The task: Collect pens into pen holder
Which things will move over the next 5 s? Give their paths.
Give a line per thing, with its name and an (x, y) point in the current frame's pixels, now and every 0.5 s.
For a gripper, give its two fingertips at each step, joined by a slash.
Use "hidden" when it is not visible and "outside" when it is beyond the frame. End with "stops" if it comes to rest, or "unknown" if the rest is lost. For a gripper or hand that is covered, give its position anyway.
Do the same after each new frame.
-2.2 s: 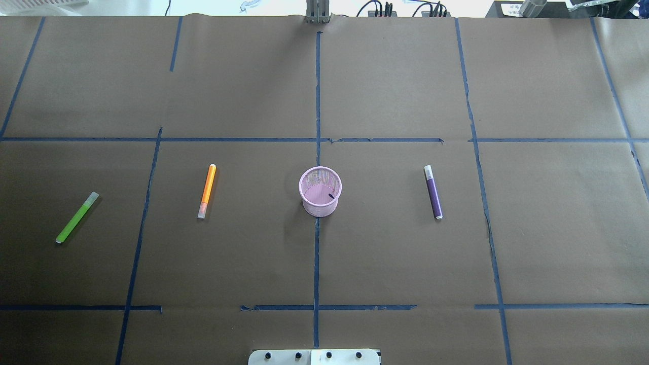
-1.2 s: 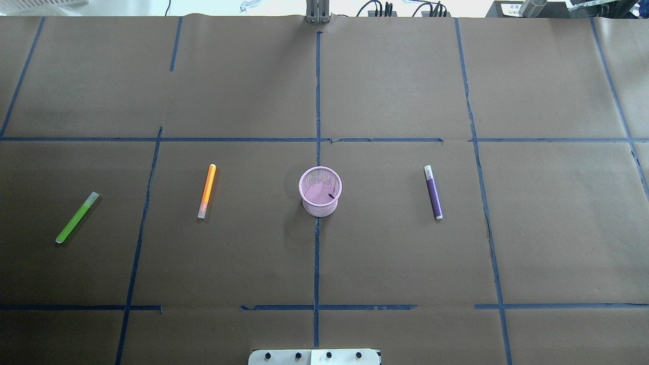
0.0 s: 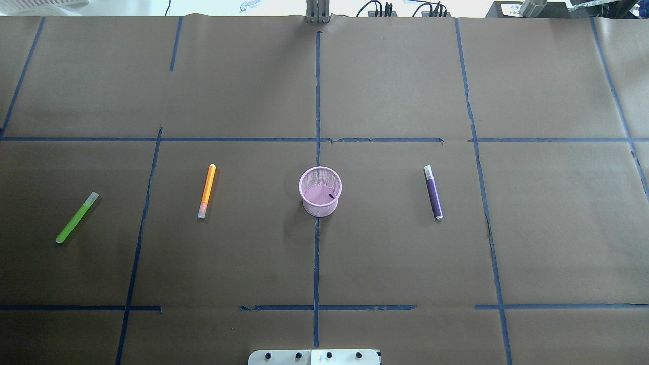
green pen: (77, 218) (77, 218) (77, 218) (77, 218) (77, 218) (77, 218) (77, 218) (77, 218) (77, 217) (98, 201) (134, 177)
robot's left gripper: outside (21, 139)/(55, 155) (46, 157)/(75, 176) (48, 169)/(75, 188) (57, 181)/(83, 201) (66, 191)/(91, 212) (71, 194)/(94, 214) (76, 199)/(94, 214) (84, 206)/(88, 210) (86, 204)/(91, 208) (97, 183)/(102, 187)

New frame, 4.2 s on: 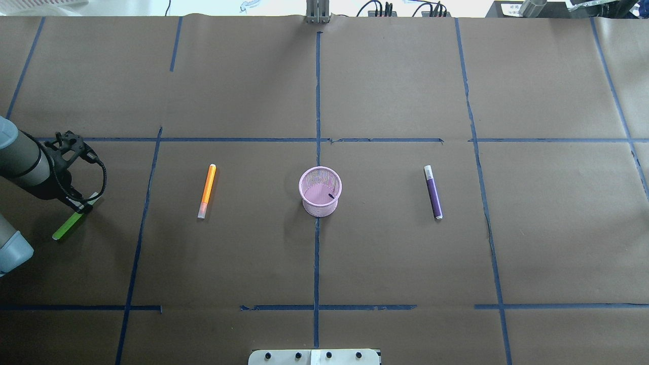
green pen: (76, 216) (112, 192) (148, 168) (200, 148) (255, 145) (306, 147) (317, 160) (328, 151) (326, 151) (324, 157) (324, 168)
robot's left gripper: (84, 206)/(89, 209) (88, 200)/(92, 203) (124, 165)/(129, 169) (201, 136)/(206, 140) (253, 131)/(258, 134) (308, 134)/(314, 136) (321, 148)/(326, 152) (329, 140)/(334, 144) (328, 136)/(333, 139) (327, 146)/(331, 149) (326, 158)/(331, 161)

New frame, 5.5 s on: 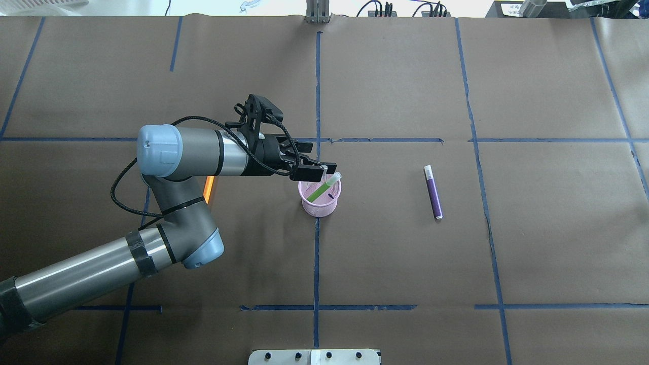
yellow pen: hidden hidden hidden hidden hidden hidden (642, 124) (626, 92) (554, 54) (471, 41) (410, 49)
robot's left gripper: (314, 148)/(335, 166) (297, 113)/(324, 125) (257, 79)/(288, 85) (239, 78)/(272, 82) (233, 74)/(266, 79) (228, 70)/(261, 74) (208, 74)/(240, 78) (177, 98)/(211, 107) (179, 142)/(213, 156) (187, 166)/(220, 181) (182, 167)/(212, 182)
robot's right gripper: outside outside outside outside outside outside outside (628, 108)/(634, 107) (546, 67)/(553, 67) (456, 59)/(464, 60) (401, 69)/(410, 70)

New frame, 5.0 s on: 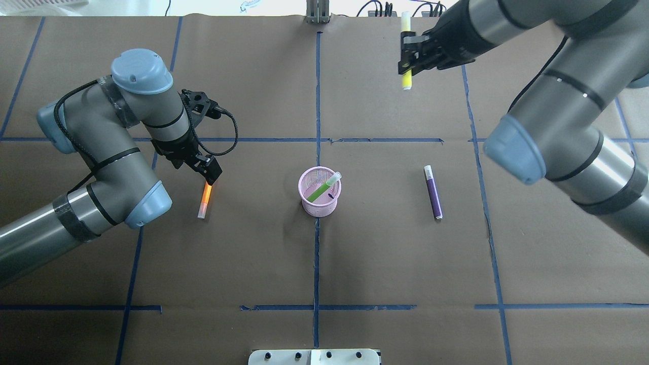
yellow pen: (406, 51) (356, 80) (334, 92) (324, 119) (317, 129) (309, 154) (313, 160) (316, 163) (318, 165) (317, 167) hidden
robot's right gripper: (397, 72)/(405, 73) (349, 100)/(358, 100) (327, 113)/(337, 113) (319, 135)/(327, 134) (312, 142)/(320, 141) (304, 166)/(312, 165) (309, 174)/(317, 173) (313, 176)/(321, 174) (314, 178)/(322, 176) (313, 181)/(322, 179) (304, 180)/(332, 174)

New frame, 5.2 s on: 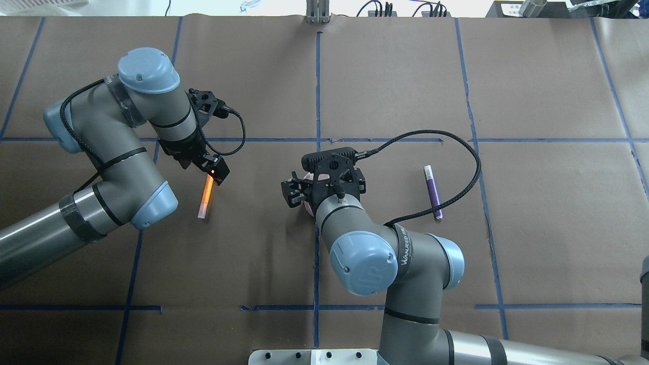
orange pen: (207, 192) (207, 192) (207, 192) (207, 192) (207, 192) (207, 192) (209, 192) (209, 190) (205, 170) (220, 138) (248, 107)
robot's left gripper: (189, 167)/(220, 182) (191, 166)/(221, 181) (190, 167)/(221, 182) (191, 172)/(221, 187) (194, 179)/(224, 194) (198, 180)/(225, 193) (207, 186)/(217, 191) (209, 187)/(214, 190) (205, 167)/(211, 169) (211, 134)/(217, 137) (248, 104)/(255, 105)
robot's right gripper: (296, 174)/(335, 167) (289, 144)/(333, 138) (329, 111)/(373, 105) (374, 126)/(416, 119) (384, 131)/(425, 124) (383, 130)/(425, 124) (383, 130)/(425, 123) (383, 129)/(425, 123) (384, 129)/(426, 122) (404, 144)/(444, 137) (412, 168)/(450, 162)

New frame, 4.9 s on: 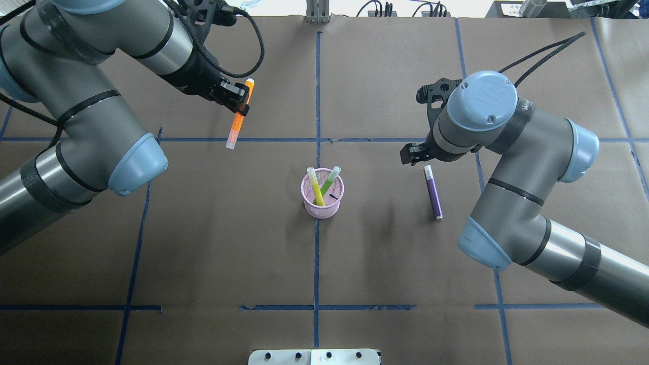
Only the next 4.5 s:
orange pen: (240, 114) (269, 86) (302, 63) (322, 112) (299, 133) (295, 132) (309, 152) (313, 164) (315, 172) (321, 187)
robot's left gripper: (239, 110)/(246, 112) (268, 83)/(275, 84) (300, 62)/(307, 61) (319, 115)/(325, 115) (298, 128)/(303, 129) (294, 126)/(299, 128) (306, 149)/(312, 151) (311, 157)/(317, 160) (312, 166)/(317, 169) (305, 162)/(328, 174)
robot's right gripper: (413, 163)/(451, 156) (415, 175)/(451, 171) (419, 178)/(455, 175) (419, 180)/(455, 177) (417, 180)/(453, 177) stops

